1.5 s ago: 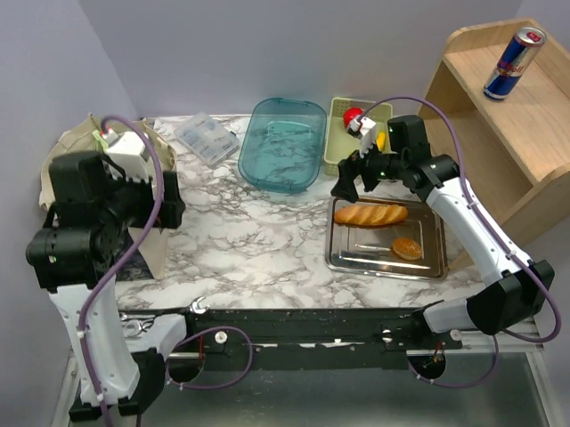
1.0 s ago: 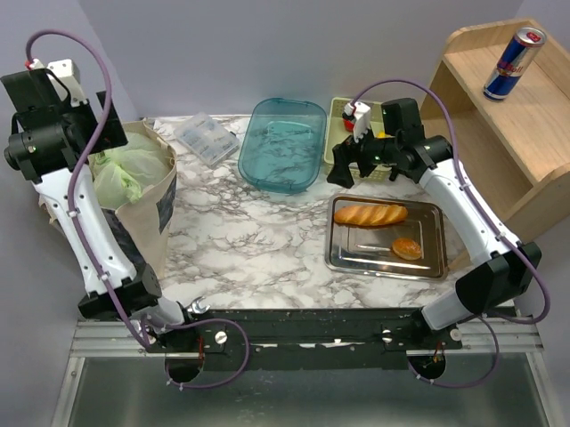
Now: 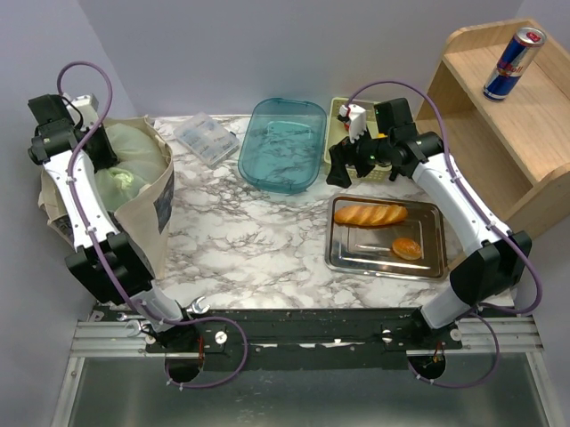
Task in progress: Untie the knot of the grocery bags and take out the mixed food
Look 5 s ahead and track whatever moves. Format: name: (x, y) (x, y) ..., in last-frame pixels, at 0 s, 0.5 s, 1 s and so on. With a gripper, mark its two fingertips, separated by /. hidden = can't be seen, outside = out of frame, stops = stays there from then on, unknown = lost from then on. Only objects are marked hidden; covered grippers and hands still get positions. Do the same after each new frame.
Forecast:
light green plastic bag: (125, 171) (183, 189) (242, 208) (271, 234) (273, 234) (273, 234) (273, 234) (273, 235) (274, 236) (283, 238) (284, 239)
robot's left gripper: (114, 162)/(116, 161) (96, 99)/(100, 100) (231, 132)/(233, 135) (274, 220)/(276, 222) (248, 180)/(266, 210) (233, 207)/(248, 240) (240, 217)/(247, 249) (255, 213)/(256, 238) (256, 229)/(256, 230) (233, 223)/(236, 239) (272, 222)/(273, 249)
robot's right gripper: (327, 181)/(347, 163) (327, 178)/(347, 162) (335, 181)/(357, 163) (353, 206)/(377, 188) (349, 212)/(368, 190) (298, 220)/(307, 192) (290, 230)/(292, 211) (293, 223)/(293, 223) (300, 221)/(300, 221) (321, 222)/(321, 222) (314, 221)/(314, 221)

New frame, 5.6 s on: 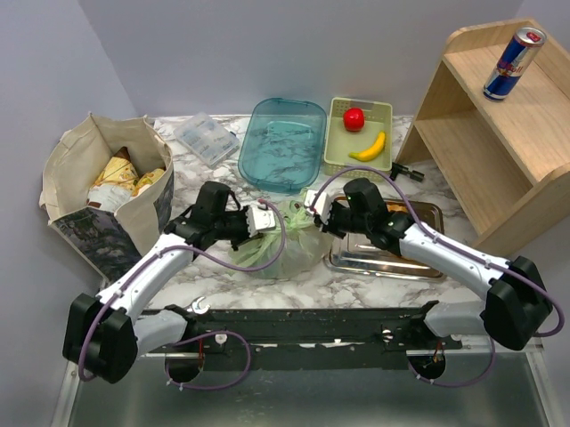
light green plastic bag: (281, 240) (277, 238) (274, 241) (275, 242) (271, 244) (266, 245) (265, 243) (265, 242) (272, 233) (281, 229) (278, 225)
robot's left gripper: (262, 234)/(262, 235) (228, 236)/(229, 237) (239, 219)/(244, 239) (262, 222)/(264, 238) (226, 220)/(226, 221) (219, 223)/(219, 224) (224, 206)/(235, 227) (235, 203)/(248, 222) (202, 201)/(203, 201) (214, 184)/(229, 200) (219, 179)/(235, 197)
robot's right gripper: (318, 222)/(318, 221) (341, 222)/(341, 222) (318, 224)/(325, 202) (305, 228)/(308, 216) (326, 214)/(326, 214) (335, 216)/(335, 215) (318, 223)/(327, 196) (286, 215)/(291, 199) (325, 190)/(326, 190) (310, 205)/(322, 184) (299, 180)/(299, 180)

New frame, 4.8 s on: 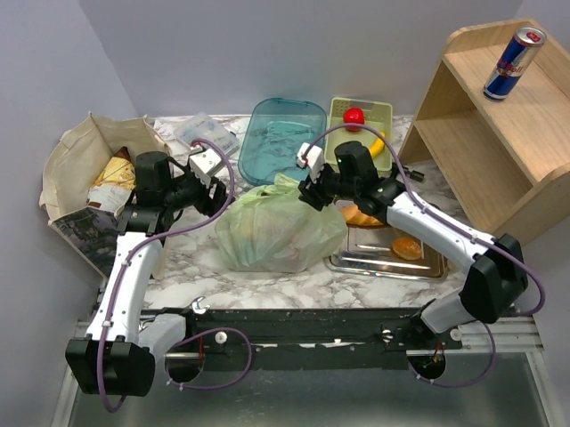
light green plastic bag: (280, 227) (277, 224) (278, 229) (277, 230) (275, 227) (272, 226) (272, 225) (271, 225) (267, 225) (268, 220) (271, 216)
robot's left gripper: (219, 181)/(235, 197) (226, 172)/(245, 203) (266, 188)/(271, 203) (279, 202)/(280, 203) (279, 177)/(280, 176) (279, 166)/(279, 166) (231, 135)/(244, 133) (234, 167)/(260, 188) (213, 168)/(242, 180) (182, 168)/(205, 175) (212, 166)/(214, 166)
robot's right gripper: (299, 197)/(307, 183) (291, 184)/(291, 184) (290, 199)/(290, 198) (298, 190)/(307, 166) (287, 204)/(292, 181) (260, 203)/(267, 175) (260, 193)/(260, 192) (277, 205)/(277, 205) (291, 202)/(291, 202) (312, 193)/(312, 192) (326, 177)/(326, 177)

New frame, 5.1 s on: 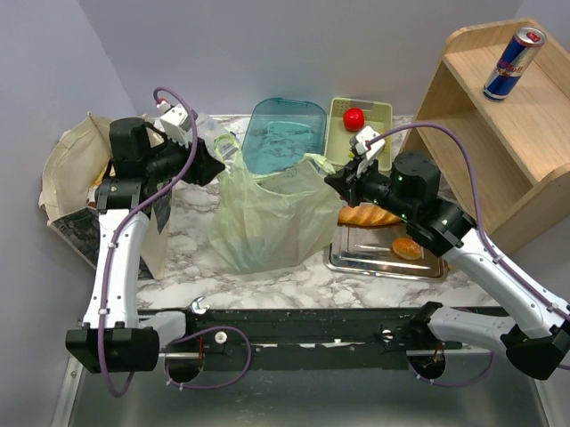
light green plastic bag: (272, 215) (272, 216) (272, 216) (272, 216) (272, 216) (272, 216) (272, 215) (271, 205) (262, 217) (260, 228) (260, 225)
robot's left gripper: (209, 157)/(225, 164) (229, 150)/(255, 153) (231, 148)/(259, 142) (235, 164)/(265, 155) (223, 140)/(259, 135) (232, 157)/(267, 150) (237, 169)/(270, 164) (243, 142)/(244, 142) (203, 210)/(204, 211) (182, 222)/(209, 242) (173, 166)/(204, 197)
robot's right gripper: (326, 176)/(327, 176) (321, 179)/(321, 179) (321, 178)/(322, 178) (322, 177)/(322, 177) (322, 177)/(323, 177) (323, 179)/(323, 179) (322, 180)/(322, 179) (336, 161)/(336, 161) (333, 197)/(334, 196) (326, 220)/(339, 199) (302, 181)/(307, 159)

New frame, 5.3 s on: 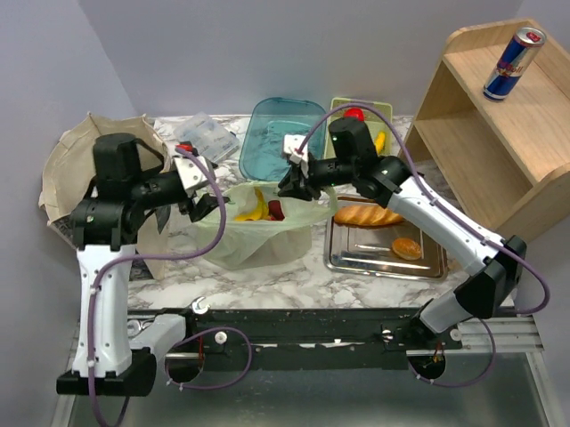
light green plastic bag: (260, 224) (259, 229) (257, 232) (256, 231) (259, 232) (266, 236) (268, 238) (268, 238) (267, 240) stops
bunch of red fruit: (265, 230) (264, 231) (264, 232) (265, 231) (264, 231) (263, 233) (260, 235) (257, 237) stops
robot's left gripper: (217, 166)/(228, 196) (237, 213)/(239, 232) (200, 216)/(207, 248) (226, 204)/(232, 236) (234, 218)/(240, 243) (228, 233)/(231, 264) (239, 227)/(243, 247) (235, 248)/(239, 267) (232, 256)/(236, 275) (232, 258)/(235, 279) (230, 263)/(233, 284)
robot's right gripper: (278, 193)/(279, 187) (296, 225)/(295, 216) (319, 246)/(318, 219) (297, 229)/(297, 205) (298, 259)/(297, 231) (303, 263)/(302, 235) (283, 243)/(282, 232) (263, 251)/(262, 241) (263, 249)/(260, 235) (259, 262)/(249, 239) (254, 257)/(250, 246)

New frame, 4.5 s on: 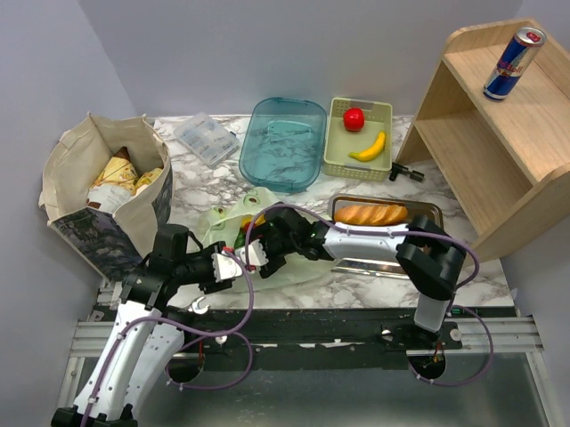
bunch of red fruit: (256, 240) (255, 239) (255, 235) (255, 230) (266, 213) (295, 177) (323, 141) (343, 136) (347, 143) stops
robot's left gripper: (232, 258)/(235, 279) (230, 263)/(233, 284) (225, 268)/(229, 282) (225, 266)/(228, 278) (226, 260)/(231, 281) (229, 223)/(239, 262) (231, 214)/(242, 249) (235, 218)/(244, 253) (246, 231)/(250, 253) (258, 231)/(261, 246) (261, 217)/(264, 240)
robot's right gripper: (259, 262)/(249, 239) (254, 256)/(250, 246) (255, 237)/(254, 225) (249, 232)/(249, 219) (239, 213)/(241, 200) (249, 136)/(256, 124) (324, 86)/(335, 82) (332, 122)/(352, 115) (318, 130)/(336, 115) (306, 219)/(316, 198) (314, 207)/(314, 207)

